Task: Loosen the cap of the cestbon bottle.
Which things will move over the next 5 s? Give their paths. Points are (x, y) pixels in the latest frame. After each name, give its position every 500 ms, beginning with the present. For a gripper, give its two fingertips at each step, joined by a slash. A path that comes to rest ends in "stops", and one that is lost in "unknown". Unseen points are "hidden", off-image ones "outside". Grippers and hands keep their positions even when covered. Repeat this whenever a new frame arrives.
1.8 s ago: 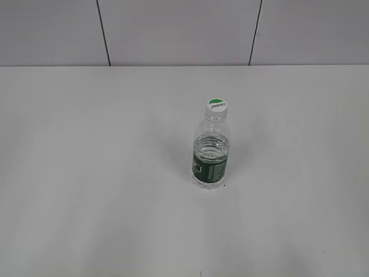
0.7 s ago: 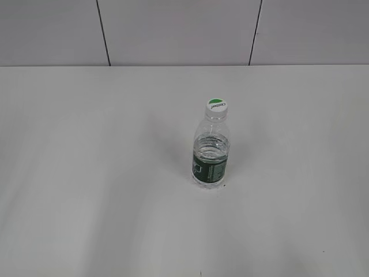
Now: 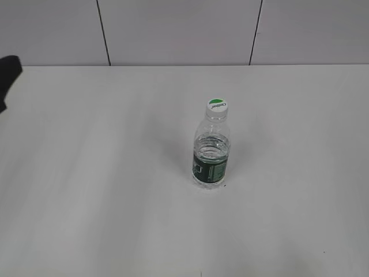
clear water bottle with green label: (211, 148) (211, 148) (211, 148) (211, 148) (211, 148) (211, 148) (213, 147) (211, 145) (210, 142) (207, 137) (205, 133)
white and green bottle cap: (217, 107) (217, 107) (217, 107) (217, 107) (217, 107) (217, 107) (219, 107) (216, 104) (214, 101) (211, 97) (209, 93)
robot's left gripper: outside (68, 92)/(96, 104) (116, 117)/(138, 133) (164, 132)/(175, 151) (182, 134)/(190, 153) (204, 141)/(211, 162) (217, 142)/(224, 163) (217, 144)/(226, 164) (219, 145)/(225, 161) (213, 138)/(220, 154) (206, 126)/(215, 140)
robot's right gripper: outside outside outside outside outside outside outside outside outside outside (281, 47)/(313, 24)

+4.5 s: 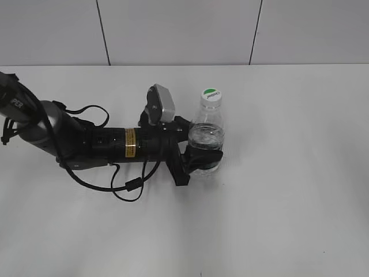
clear water bottle with green label: (206, 136) (205, 132) (203, 129) (201, 125) stops
white and green bottle cap: (211, 96) (209, 93) (206, 89) (204, 86) stops
robot's left gripper: (213, 137)/(220, 153) (205, 126)/(215, 140) stops
robot's right gripper: outside (277, 47)/(309, 24) (228, 46)/(261, 30) (221, 60)/(253, 47) (230, 41)/(263, 27) (234, 40)/(263, 28) (209, 50)/(236, 43) (194, 68)/(221, 62) (188, 86)/(214, 78) (190, 93)/(215, 84) (193, 92)/(213, 85)

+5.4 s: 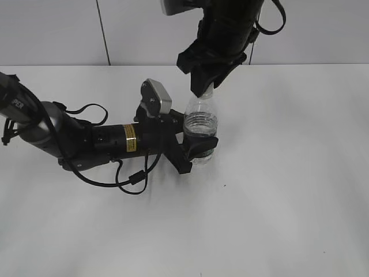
clear water bottle with green label: (201, 125) (201, 125) (200, 124) (199, 123) (199, 123) (199, 123) (197, 120) (195, 116) (192, 112) stops
white and green bottle cap: (204, 85) (203, 84) (195, 70) hidden (292, 35) (329, 67) (332, 93) (315, 111) (298, 128) (293, 131) (290, 133)
robot's left gripper: (205, 126)/(214, 140) (205, 126)/(214, 140) (205, 126)/(214, 139) (205, 126)/(214, 139) (205, 126)/(214, 139) (205, 126)/(214, 139) (194, 114)/(206, 124) (194, 114)/(206, 124) (196, 116)/(207, 127) stops
robot's right gripper: (198, 92)/(210, 85) (206, 93)/(203, 79) (197, 79)/(192, 65) (205, 55)/(206, 40) (254, 40)/(266, 32) (332, 71)/(347, 69) (324, 117)/(338, 117) (311, 131)/(323, 130) (294, 133)/(306, 131) (284, 136)/(297, 134) (279, 139)/(301, 136)

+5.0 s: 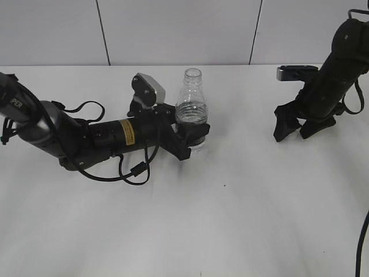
robot's left gripper: (196, 117)/(207, 128) (193, 119)/(208, 135) (182, 134)/(197, 151) (175, 129)/(189, 146) (148, 118)/(164, 132) (105, 92)/(126, 105) (33, 66)/(60, 81) outside/(28, 87) outside outside outside
robot's right gripper: (279, 139)/(301, 136) (280, 142)/(302, 138) (281, 146)/(303, 143) (287, 130)/(310, 126) (296, 113)/(319, 108) (312, 69)/(338, 60) (353, 83)/outside (338, 93)/(368, 87) outside outside outside

